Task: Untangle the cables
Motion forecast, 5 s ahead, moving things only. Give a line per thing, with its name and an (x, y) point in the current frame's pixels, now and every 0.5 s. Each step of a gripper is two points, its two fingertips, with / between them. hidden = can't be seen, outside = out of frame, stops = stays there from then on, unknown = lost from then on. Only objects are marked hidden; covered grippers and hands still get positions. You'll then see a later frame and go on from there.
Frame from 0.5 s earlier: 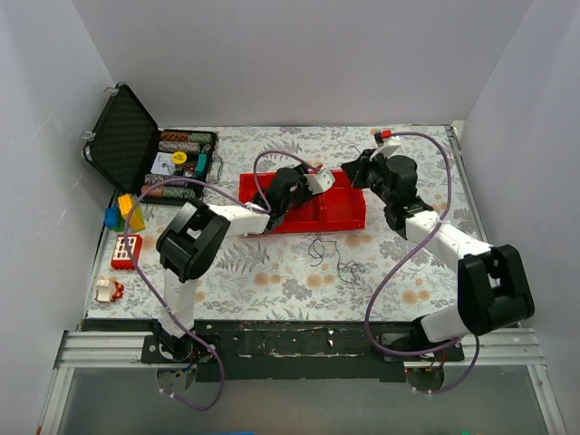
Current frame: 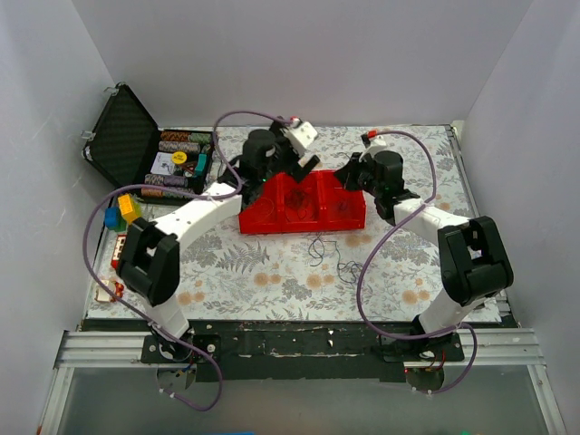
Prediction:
robot's left gripper: (289, 136)/(312, 161) (273, 117)/(302, 140) (270, 116)/(299, 140) (267, 113)/(296, 139) (267, 121)/(295, 146) (266, 122)/(295, 147) (264, 121)/(293, 146) (263, 123)/(292, 148) stops
robot's right gripper: (335, 173)/(335, 173) (329, 198)/(340, 198) (339, 182)/(348, 182) (335, 209)/(344, 207) (345, 247)/(356, 245) (341, 249)/(352, 247) (345, 237)/(350, 236) (345, 232)/(345, 232) (334, 178)/(334, 178) (339, 201)/(339, 201) (336, 182)/(353, 179)

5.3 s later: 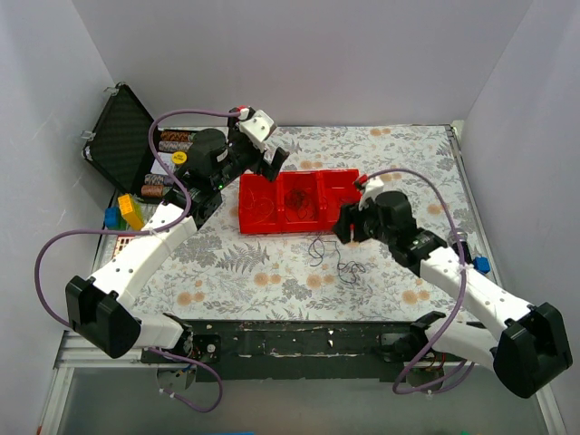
thin purple cable: (336, 259) (336, 259) (338, 258) (341, 250) (340, 205) (340, 181) (343, 199) (343, 194) (342, 188) (341, 206) (337, 208)
robot's right gripper: (331, 227)/(349, 220) (327, 255)/(345, 246) (321, 234)/(332, 229) (327, 215)/(327, 215) (338, 137)/(338, 137) (341, 151)/(341, 151) (349, 173)/(349, 173) (348, 153)/(348, 153) (345, 161)/(345, 161) (344, 184)/(344, 184) (324, 194)/(336, 192)

